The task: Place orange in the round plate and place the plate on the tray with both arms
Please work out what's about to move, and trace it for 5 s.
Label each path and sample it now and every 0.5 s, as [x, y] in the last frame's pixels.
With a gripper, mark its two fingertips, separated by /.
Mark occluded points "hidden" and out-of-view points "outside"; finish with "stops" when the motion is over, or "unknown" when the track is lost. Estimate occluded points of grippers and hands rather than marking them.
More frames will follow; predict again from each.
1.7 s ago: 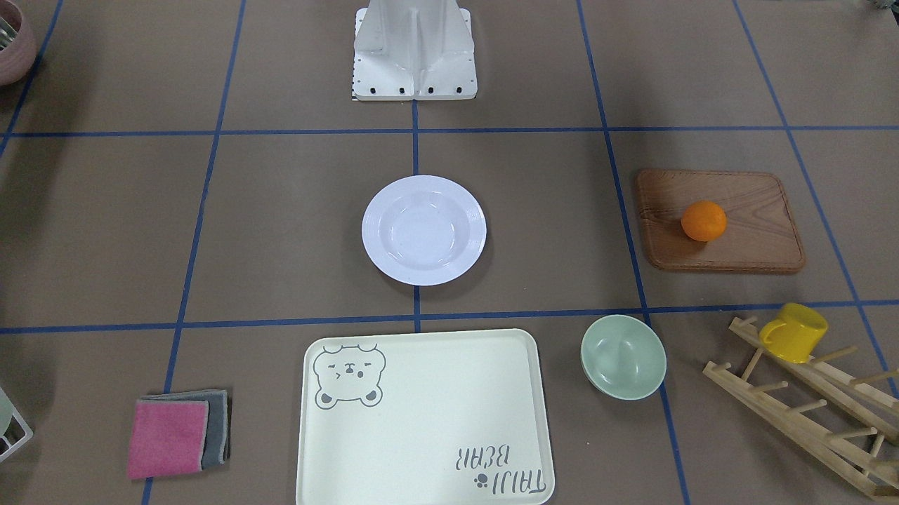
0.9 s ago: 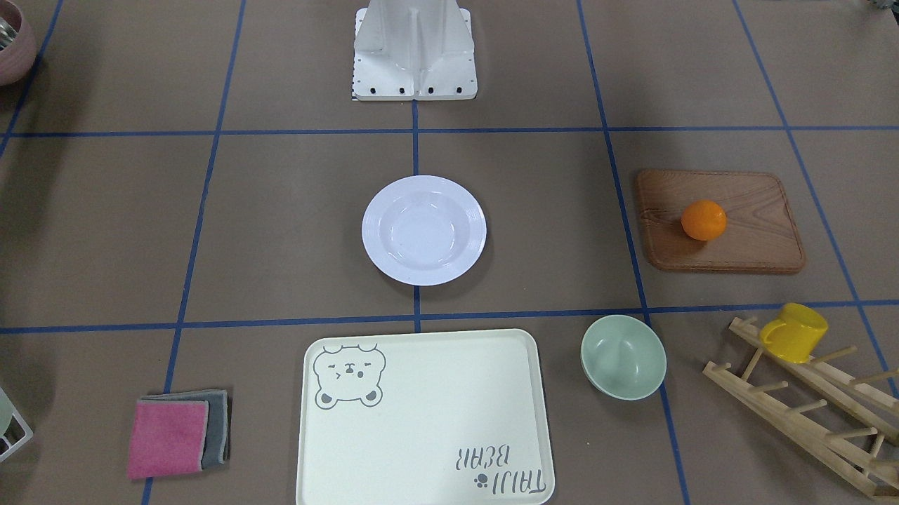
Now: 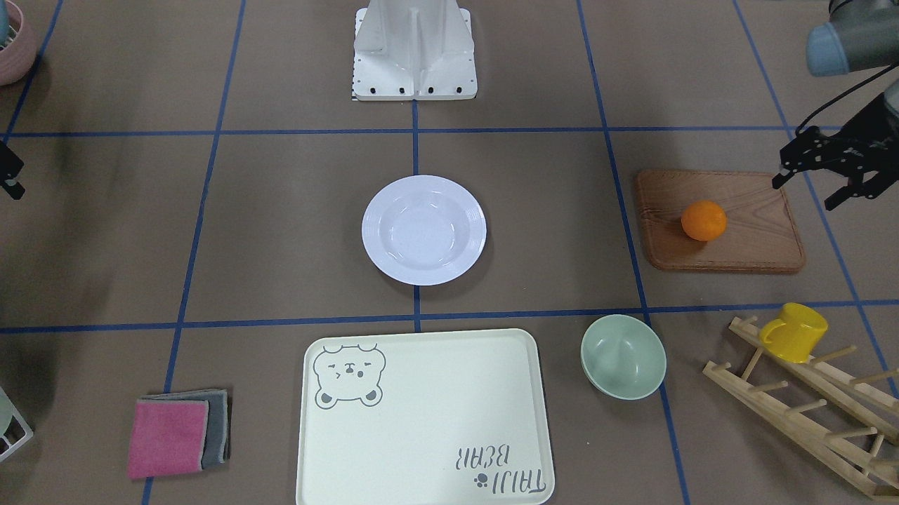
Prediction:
orange: [704, 220] [704, 221] [697, 220] [672, 213] [564, 215] [462, 224] [423, 228] stops
robot's left gripper: [824, 206]/[775, 187] [740, 224]/[694, 207] [717, 239]/[674, 222] [687, 231]/[651, 215] [592, 235]/[551, 224] [457, 241]/[414, 237] [442, 240]/[402, 237] [459, 239]/[409, 234] [639, 247]/[578, 232] [890, 238]/[821, 220] outside
robot's right gripper: [18, 197]/outside [26, 197]/outside [25, 197]/outside [31, 198]/outside [75, 207]/[18, 218] [133, 216]/[81, 226] [151, 218]/[99, 228] [163, 222]/[115, 228] [208, 215]/[173, 210] [270, 177]/[246, 172] [317, 147]/[299, 146]

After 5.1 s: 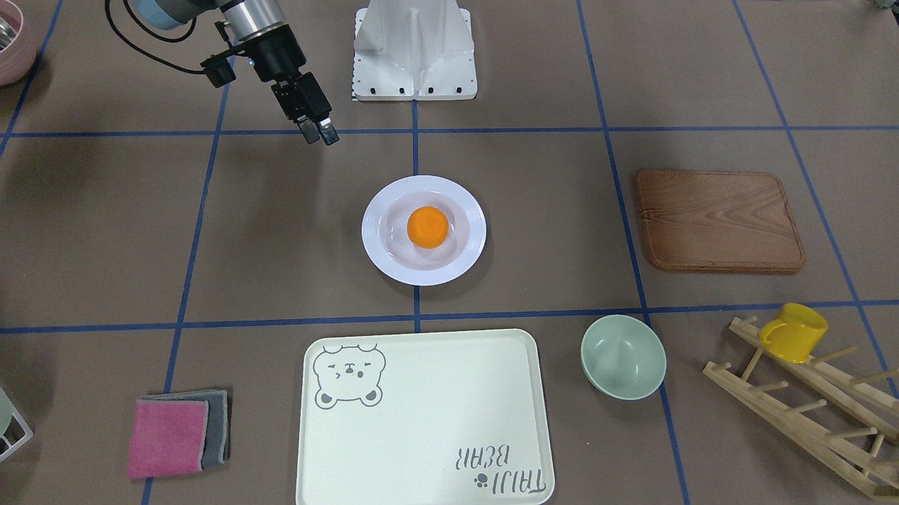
orange: [428, 226] [428, 226] [428, 226] [430, 229] [437, 251] [442, 281] [432, 363] [422, 445] [425, 443] [431, 426] [436, 415]
white round plate: [424, 230] [424, 230] [424, 230] [424, 231] [426, 240] [427, 258] [427, 337] [427, 415] [424, 426] stops
robot's right gripper: [333, 144]/[315, 143] [375, 176]/[361, 168] [384, 200]/[372, 191] [392, 215]/[385, 209] [394, 209]/[392, 208] [385, 219]/[384, 219] [399, 309]/[398, 308] [402, 372]/[401, 371] [376, 355]/[366, 345] [346, 295]/[305, 279] [197, 284]/[137, 272]

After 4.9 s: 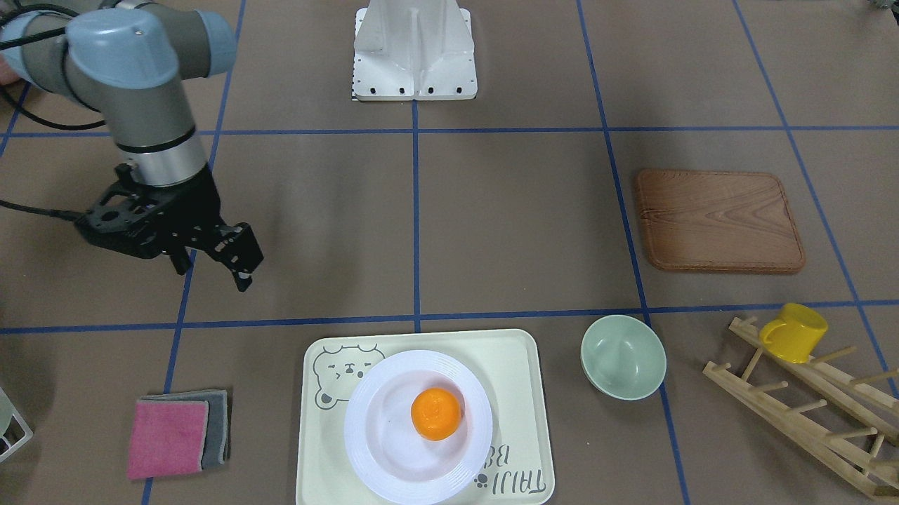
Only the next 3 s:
robot's right gripper: [248, 286]/[192, 271] [43, 270]/outside outside outside outside stops

